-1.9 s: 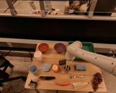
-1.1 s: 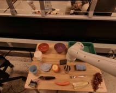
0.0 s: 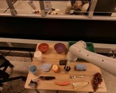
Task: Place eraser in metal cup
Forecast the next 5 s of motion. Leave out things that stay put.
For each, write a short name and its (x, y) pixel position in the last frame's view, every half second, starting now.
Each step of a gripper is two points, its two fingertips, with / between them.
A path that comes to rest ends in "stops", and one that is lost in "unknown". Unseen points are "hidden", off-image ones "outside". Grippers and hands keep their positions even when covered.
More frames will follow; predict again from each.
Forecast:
black eraser: (63, 62) (64, 65) (64, 66) (65, 66) (65, 66) (64, 66) (63, 67) (63, 66) (63, 66) stops
robot's right gripper: (67, 62)/(67, 61) (68, 65)/(68, 64) (68, 66)/(68, 65) (69, 65)/(69, 64) (68, 65)/(68, 64) (67, 66)/(67, 65) (66, 66)/(66, 65) (66, 66)/(66, 65) (67, 66)/(67, 65) (67, 64)/(67, 63) (67, 63)/(67, 62)

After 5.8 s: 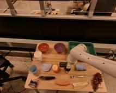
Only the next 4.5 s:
black eraser: (63, 64) (63, 65) (63, 66) (64, 66) (64, 66) stops
robot's right gripper: (67, 67)/(67, 61) (67, 65)/(67, 63) (67, 65)/(67, 64) (67, 66)/(67, 65) (68, 66)/(68, 65) (68, 67)/(68, 65) (67, 70)/(67, 62) (68, 72)/(67, 60) (68, 72)/(68, 60) (69, 70)/(68, 58)

